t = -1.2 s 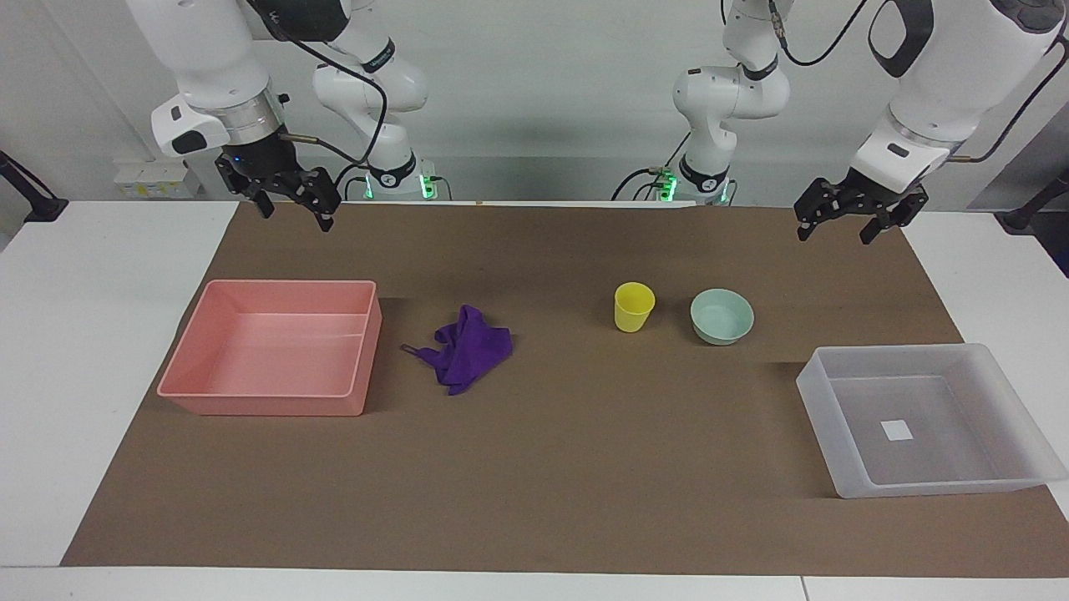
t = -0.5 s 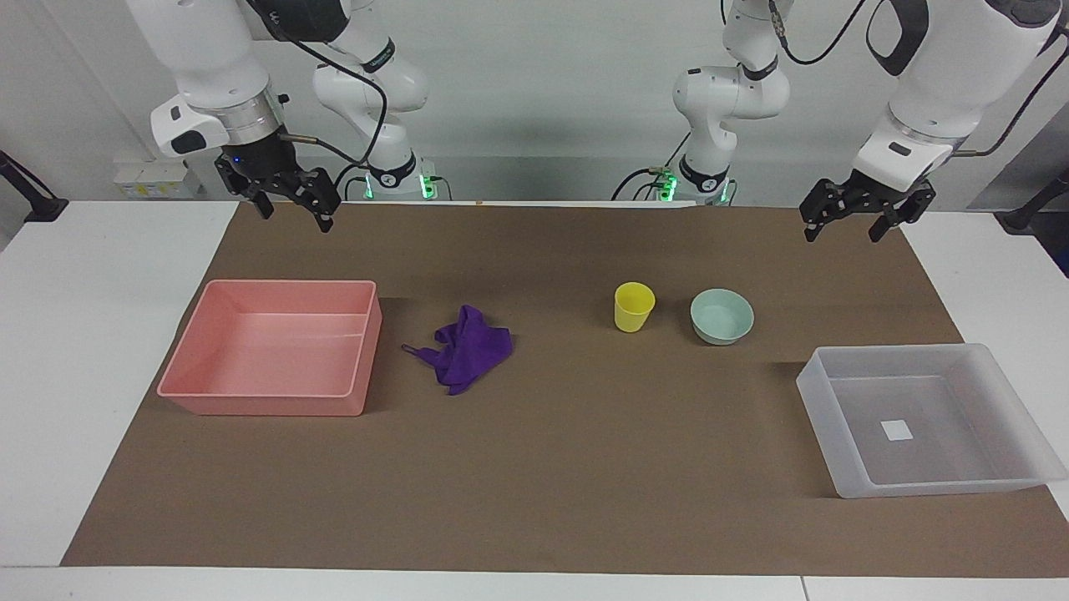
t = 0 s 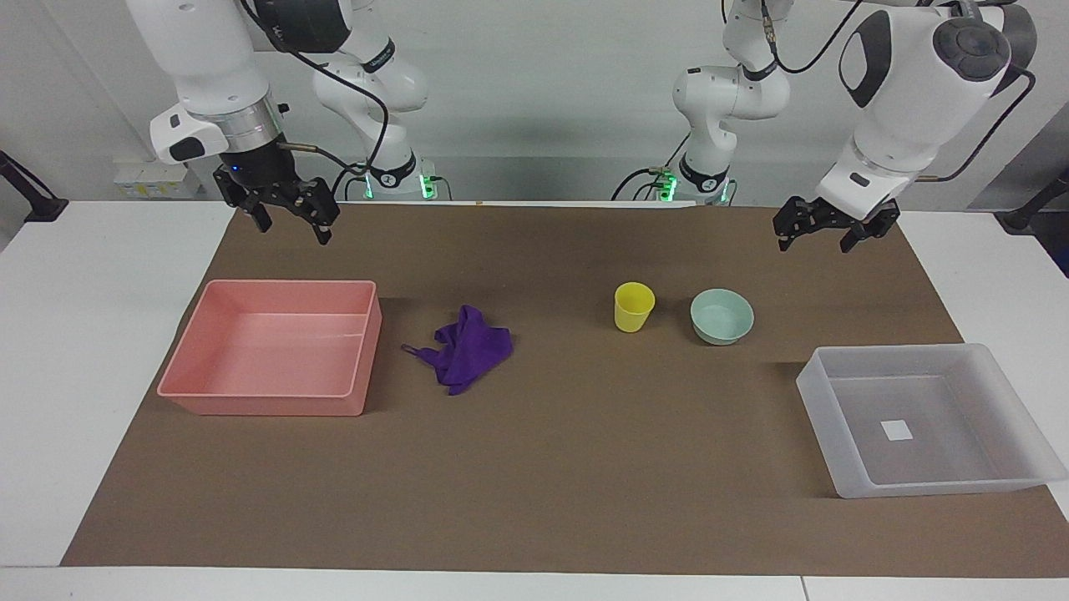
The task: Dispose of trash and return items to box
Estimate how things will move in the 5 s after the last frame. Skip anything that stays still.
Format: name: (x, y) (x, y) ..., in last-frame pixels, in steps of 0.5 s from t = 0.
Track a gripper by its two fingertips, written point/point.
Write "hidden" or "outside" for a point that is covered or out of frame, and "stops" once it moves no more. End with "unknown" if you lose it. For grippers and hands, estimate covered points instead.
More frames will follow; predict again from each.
purple cloth: (464, 349) (464, 349) (464, 349) (464, 349) (464, 349) (463, 356) (460, 359) (446, 354) (378, 335) (308, 324) (289, 341)
pale green bowl: (722, 316) (722, 316) (722, 316) (722, 316) (722, 315) (727, 307) (798, 300) (863, 348) (886, 386) (884, 406) (880, 411)
robot's left gripper: (786, 247)/(843, 248) (779, 255)/(835, 255) (750, 292)/(800, 293) (725, 313)/(770, 315) (726, 322)/(750, 323) (752, 312)/(754, 312) (825, 299)/(826, 299) (906, 355)/(907, 355) (916, 394)/(917, 393) (905, 404)/(909, 404) (886, 381)/(934, 380)
robot's right gripper: (269, 228)/(324, 240) (281, 259)/(335, 271) (342, 301)/(392, 315) (396, 343)/(440, 360) (430, 342)/(471, 358) (451, 345)/(492, 358) (455, 348)/(481, 356) (461, 351)/(465, 352) (390, 322)/(394, 324) (306, 315)/(310, 317) (277, 332)/(281, 334)

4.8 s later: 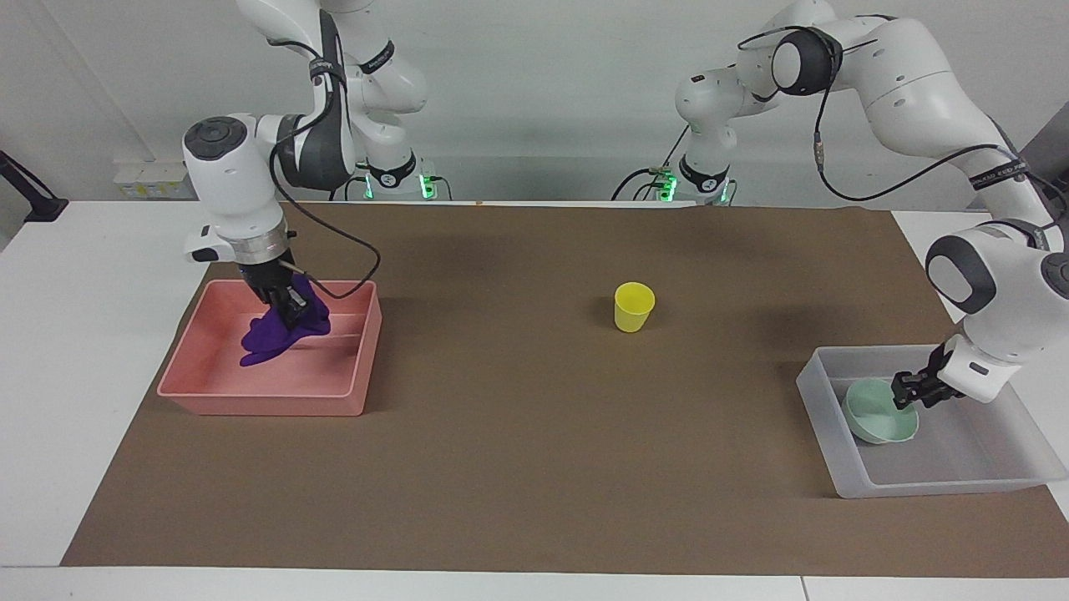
purple cloth: (284, 326) (294, 358) stops
yellow cup: (633, 307) (633, 307) (633, 307) (633, 307) (633, 307) (655, 311) (770, 314) (877, 352) (898, 383) (885, 388) (880, 396)
robot's left gripper: (901, 405)/(928, 403) (833, 340)/(885, 341) (687, 277)/(739, 288) (637, 307)/(681, 319) (640, 313)/(657, 318) (655, 318)/(657, 318) (792, 320)/(794, 321) (920, 350)/(922, 351) (922, 388)/(924, 388) (905, 394)/(906, 394) (889, 397)/(913, 401)
robot's right gripper: (288, 324)/(292, 326) (265, 328)/(280, 338) (225, 279)/(270, 299) (216, 233)/(264, 252) (227, 218)/(281, 235) (250, 221)/(306, 236) (251, 221)/(307, 235) (256, 220)/(313, 233) (269, 217)/(327, 229) stops

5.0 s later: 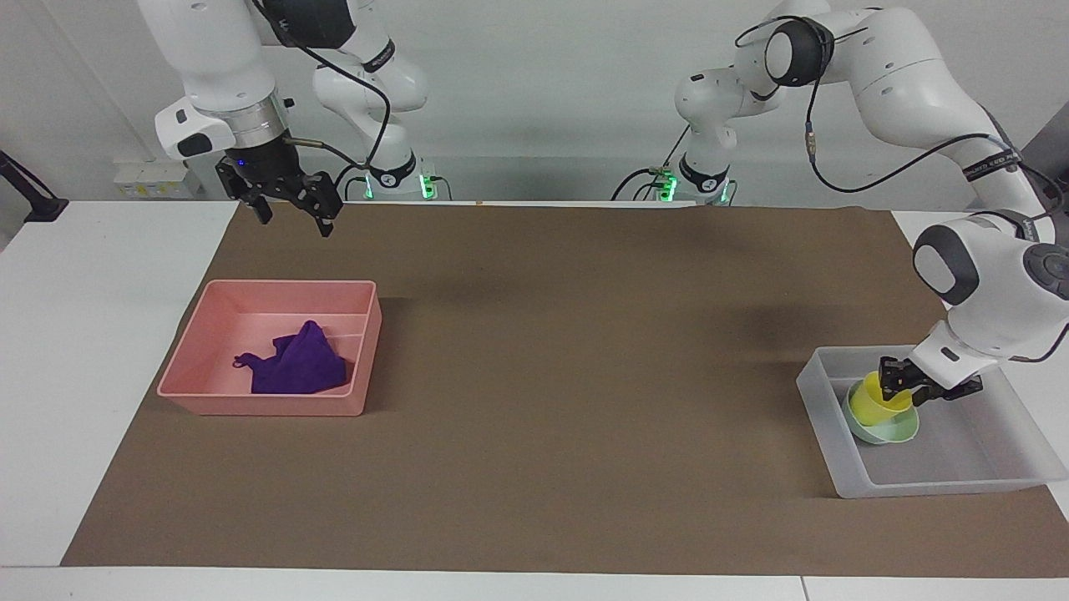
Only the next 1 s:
robot's left gripper: (889, 397)/(918, 402) (866, 310)/(924, 321) (834, 237)/(892, 246)

